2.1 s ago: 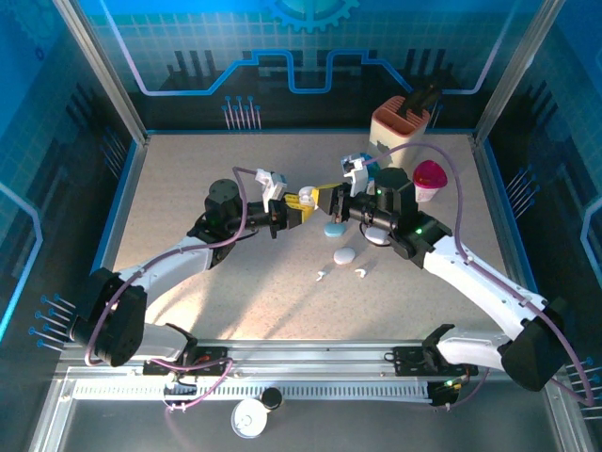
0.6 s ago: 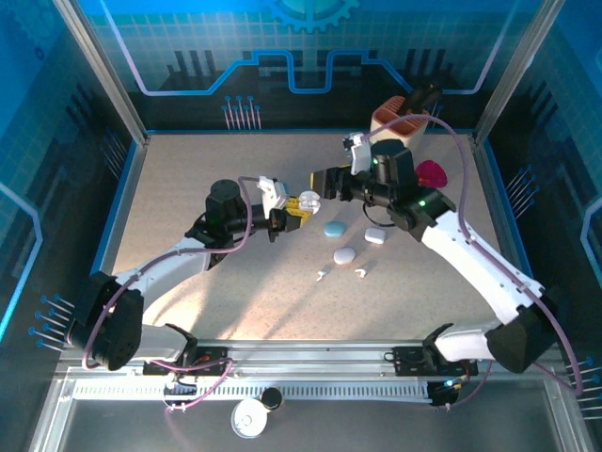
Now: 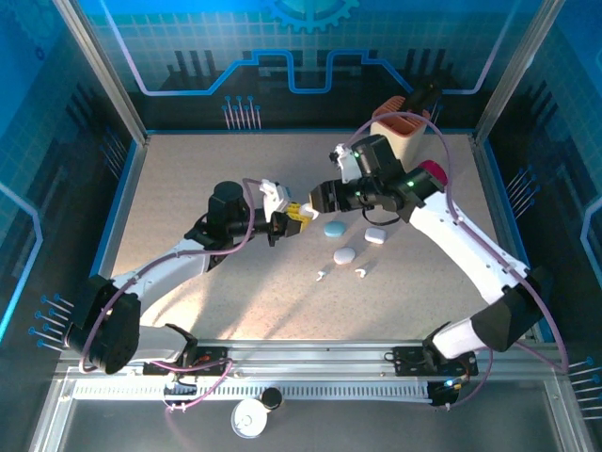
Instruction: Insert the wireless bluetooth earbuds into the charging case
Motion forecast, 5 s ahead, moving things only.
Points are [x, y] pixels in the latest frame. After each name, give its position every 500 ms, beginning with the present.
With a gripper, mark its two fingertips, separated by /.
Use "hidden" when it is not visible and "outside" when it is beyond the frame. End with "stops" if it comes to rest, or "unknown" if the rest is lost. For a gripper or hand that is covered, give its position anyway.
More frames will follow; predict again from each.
round white charging case: [309, 209] [304, 209] [297, 215] [292, 225] [292, 227] hidden hidden hidden hidden hidden hidden
robot's left gripper: [309, 215]/[310, 218] [298, 204]/[300, 206] [296, 220]/[298, 220] [291, 232]/[296, 231] [277, 225]/[300, 222] [292, 206]/[313, 222] [297, 205]/[316, 224] [297, 205]/[316, 225] [296, 209]/[315, 228] stops
robot's right gripper: [314, 201]/[331, 198] [327, 217]/[345, 208] [324, 223]/[342, 215] [329, 223]/[347, 217] [354, 212]/[374, 212] [372, 228]/[395, 234] [355, 223]/[384, 221] [354, 234]/[376, 233] [355, 242]/[376, 235] [363, 247]/[378, 235] [364, 245]/[374, 238]

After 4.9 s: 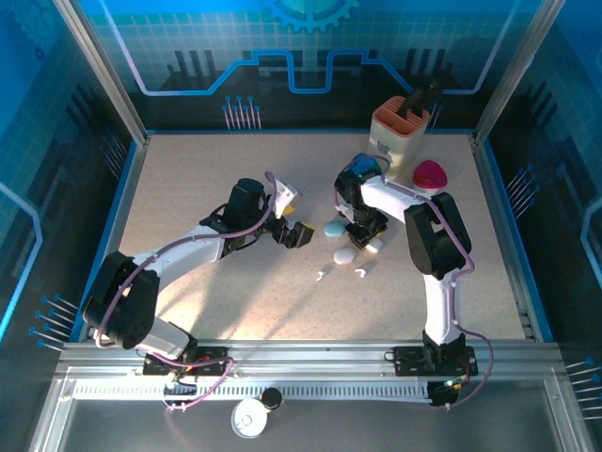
rectangular white charging case: [373, 244] [367, 220] [362, 203] [357, 194] [351, 188] [340, 197] [322, 217] [320, 223] [318, 213] [318, 208] [318, 208]
robot's left gripper: [295, 210]/[314, 230] [297, 200]/[318, 219] [325, 190]/[345, 213] [344, 184]/[355, 196] [350, 190]/[354, 194] [331, 196]/[334, 200] [320, 220]/[321, 225] [318, 224]/[319, 229] [315, 207]/[318, 228] [320, 209]/[322, 222] [322, 214]/[323, 219]
robot's right gripper: [365, 246]/[375, 238] [363, 214]/[374, 213] [359, 192]/[366, 199] [358, 177]/[360, 186] [357, 182]/[359, 191] [359, 177]/[371, 183] [327, 227]/[331, 207] [326, 224]/[326, 219] [329, 212]/[329, 209] [326, 208]/[326, 205] [326, 208]/[327, 204]

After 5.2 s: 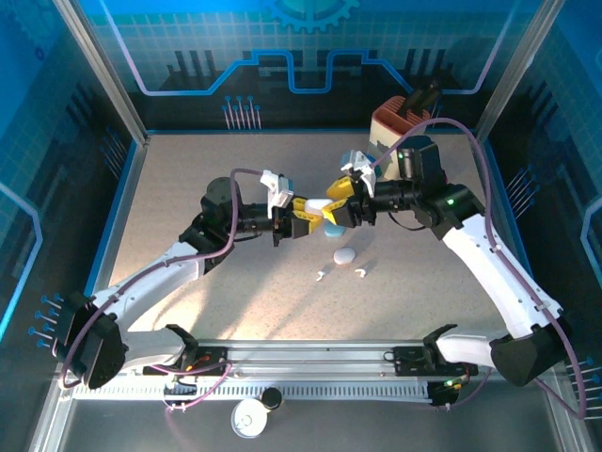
rectangular white charging case: [319, 207] [319, 221] [316, 221] [314, 220] [311, 219] stops
white earbud: [361, 272] [361, 272] [361, 272] [361, 272] [361, 272] hidden hidden [371, 265] [373, 265] [374, 266] hidden
robot's left gripper: [322, 213]/[323, 219] [320, 228]/[321, 234] [317, 229]/[318, 234] [313, 227]/[314, 232] stops
robot's right gripper: [325, 210]/[328, 195] [336, 186]/[348, 173] [351, 221]/[368, 220] [357, 255]/[371, 259] [361, 272]/[369, 275] [365, 271]/[369, 272] [363, 261]/[378, 265] [366, 258]/[375, 258] [369, 260]/[376, 259] [367, 261]/[378, 258] [372, 265]/[380, 262]

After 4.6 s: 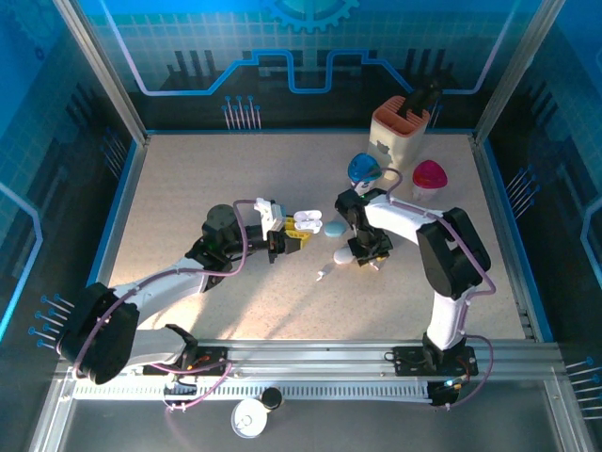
rectangular white charging case: [308, 221] [307, 220] [306, 219] [305, 219] [306, 224] [306, 228] stops
white earbud: [374, 266] hidden hidden hidden [333, 218] [321, 222] [312, 227] [313, 233] stops
robot's left gripper: [310, 228]/[311, 233] [310, 228]/[311, 233] [310, 228]/[311, 233] [307, 225]/[308, 230] [309, 231]/[310, 236] [310, 237]/[309, 243] stops
robot's right gripper: [368, 263]/[378, 260] [372, 265]/[380, 262] [373, 261]/[378, 259] [354, 222]/[358, 221] [337, 218]/[337, 215] [322, 223]/[322, 220] [317, 232]/[316, 229] [318, 236]/[317, 233] [316, 240]/[315, 235] [314, 240]/[313, 231] [311, 230]/[310, 218]

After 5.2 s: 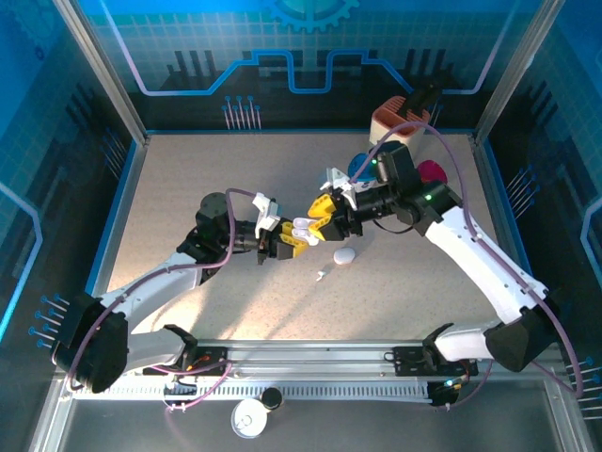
rectangular white charging case: [306, 231] [306, 229] [306, 228] [302, 222] [293, 213] [287, 207] [287, 210] [286, 211] [286, 209] [294, 209] [305, 211]
white earbud: [310, 235] [311, 234] [311, 233] [307, 227] [299, 217] [293, 210] [293, 213] [292, 213] [292, 211] [300, 212] [309, 213]
robot's left gripper: [309, 239]/[308, 244] [310, 236]/[309, 242] [310, 236]/[309, 242] [310, 232]/[309, 238] [296, 216]/[297, 222] [290, 215]/[291, 220] [289, 218]/[291, 223] [289, 218]/[290, 224] [288, 217]/[290, 222] [300, 217]/[303, 222] [306, 218]/[309, 223]
robot's right gripper: [311, 229]/[311, 216] [319, 237]/[325, 207] [317, 233]/[326, 207] [315, 227]/[326, 203] [331, 217]/[345, 211] [328, 261]/[339, 262] [321, 269]/[330, 270] [320, 275]/[328, 276] [325, 268]/[330, 268] [328, 218]/[334, 218] [312, 205]/[318, 204]

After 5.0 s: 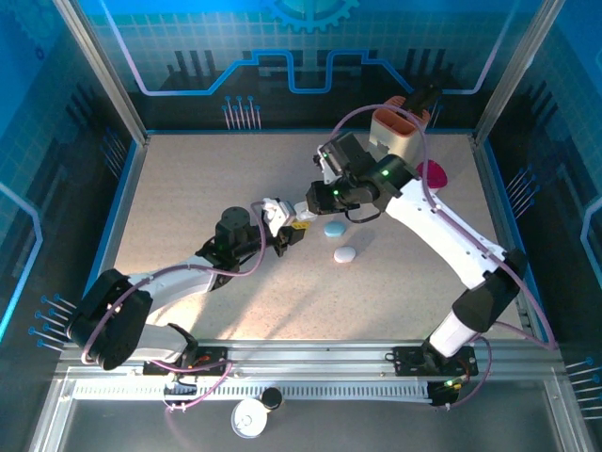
robot's right gripper: [312, 205]/[318, 204] [306, 214]/[311, 213] [300, 217]/[310, 215] [304, 216]/[308, 215] [307, 219]/[309, 219] [306, 217]/[309, 219] [303, 216]/[311, 221] [311, 212]/[324, 218] [323, 218]/[324, 218] [313, 220]/[314, 220] [311, 222]/[312, 222]

